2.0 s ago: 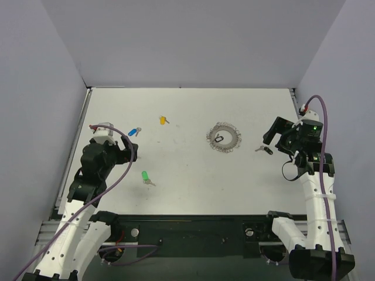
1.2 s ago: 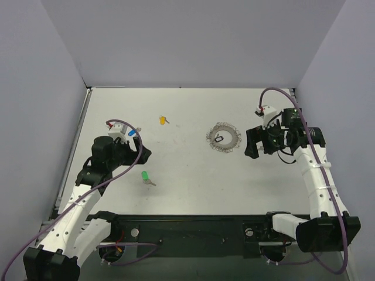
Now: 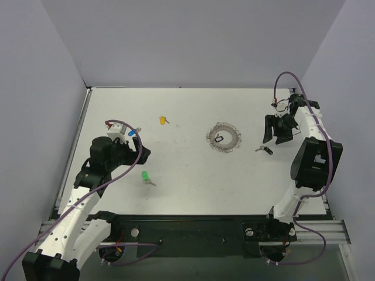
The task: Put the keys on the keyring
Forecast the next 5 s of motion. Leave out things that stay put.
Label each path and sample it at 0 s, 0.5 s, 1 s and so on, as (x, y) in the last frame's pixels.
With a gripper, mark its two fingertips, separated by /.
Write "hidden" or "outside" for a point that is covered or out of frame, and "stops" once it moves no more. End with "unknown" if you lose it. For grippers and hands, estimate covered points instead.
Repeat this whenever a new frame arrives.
key with black tag: (265, 150) (265, 150) (265, 150) (264, 150) (264, 150) (265, 151) (253, 159) (236, 184) (233, 188) (232, 190) (230, 190)
robot's left gripper: (132, 150)/(150, 151) (133, 150)/(150, 151) (133, 150)/(150, 151) (133, 150)/(150, 151) (133, 150)/(150, 151) (142, 150)/(156, 153) (179, 169)/(185, 178) (208, 186)/(212, 194) (222, 187)/(225, 194) (226, 187)/(228, 192) (228, 188)/(230, 192)
robot's right gripper: (264, 143)/(275, 144) (267, 149)/(272, 149) (266, 150)/(270, 150) (266, 150)/(269, 151) (266, 150)/(267, 150) (266, 151)/(268, 151) (253, 162)/(254, 161) (238, 183)/(238, 182) (234, 188)/(233, 186) stops

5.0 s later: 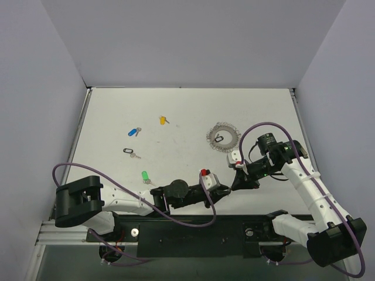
key with black tag: (230, 190) (229, 192) (224, 194) (223, 194) (223, 196) (224, 197) (224, 197) (224, 196) (224, 193) (227, 188) (226, 190)
robot's left gripper: (228, 188)/(230, 192) (230, 191)/(230, 191) (225, 193)/(225, 193) (224, 194)/(224, 194) (222, 196)/(222, 196) (223, 196)/(223, 196) (222, 194)/(222, 194) (224, 194)/(224, 194) (220, 190)/(223, 194) (211, 189)/(214, 198) (217, 184)/(221, 192)
robot's right gripper: (232, 190)/(231, 188) (232, 190)/(231, 188) (233, 194)/(232, 187) (232, 198)/(229, 186) (229, 197)/(226, 188) (227, 196)/(224, 187) (228, 197)/(225, 188) (226, 195)/(224, 189) (225, 191)/(225, 189) (227, 186)/(227, 184) (227, 186)/(227, 185)

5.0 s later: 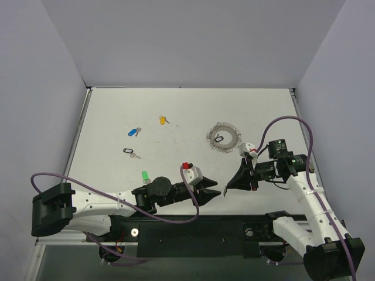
key with black tag: (226, 190) (233, 183) (276, 182) (272, 178) (266, 166) (264, 162) stops
robot's left gripper: (217, 183)/(221, 192) (210, 182)/(214, 190) (180, 178)/(188, 188) (174, 182)/(182, 190) stops
robot's right gripper: (227, 186)/(227, 185) (235, 179)/(235, 178) (278, 178)/(279, 178) (275, 176)/(276, 175) (265, 163)/(267, 162) (261, 158)/(262, 157) (260, 158)/(261, 157) (259, 156)/(260, 156) (257, 156)/(259, 155) (257, 157)/(261, 155) (258, 155)/(262, 153)

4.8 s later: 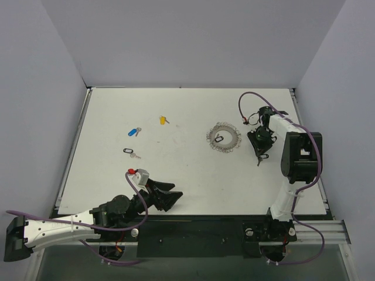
robot's left gripper: (174, 185)/(182, 192) (174, 185)/(182, 192) (175, 186)/(182, 193) (175, 186)/(182, 193) (169, 184)/(181, 188) (169, 183)/(182, 183) stops
robot's right gripper: (257, 156)/(261, 154) (261, 154)/(264, 153) (260, 153)/(263, 152) (259, 154)/(263, 153) (243, 141)/(250, 140) (241, 130)/(247, 133) (239, 134)/(243, 136) (239, 132)/(241, 135) (240, 128)/(245, 132) (236, 123)/(242, 125) (237, 130)/(241, 131)

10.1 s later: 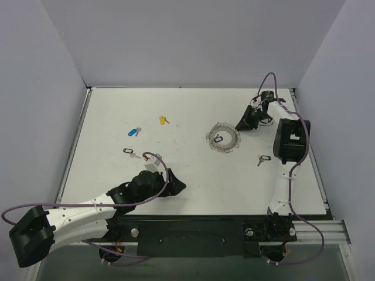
large metal keyring disc with clips: (223, 138) (223, 138) (223, 138) (223, 138) (223, 138) (223, 138) (223, 138) (222, 139) (221, 142) (219, 171) (222, 183)
robot's left gripper: (172, 186)/(185, 185) (173, 186)/(185, 185) (173, 186)/(185, 185) (173, 186)/(185, 185) (173, 186)/(185, 185) (173, 186)/(185, 185) (173, 186)/(185, 185) (174, 183)/(185, 183) (164, 163)/(173, 172) (177, 166)/(182, 175) (198, 171)/(202, 180)
robot's right gripper: (235, 129)/(237, 130) (235, 129)/(237, 131) (235, 129)/(237, 131) (235, 129)/(237, 131) (235, 130)/(237, 131) (235, 130)/(237, 132) (235, 131)/(237, 132) (235, 132)/(236, 132) (225, 127)/(226, 126) (226, 155)/(226, 153) (228, 172)/(227, 170)

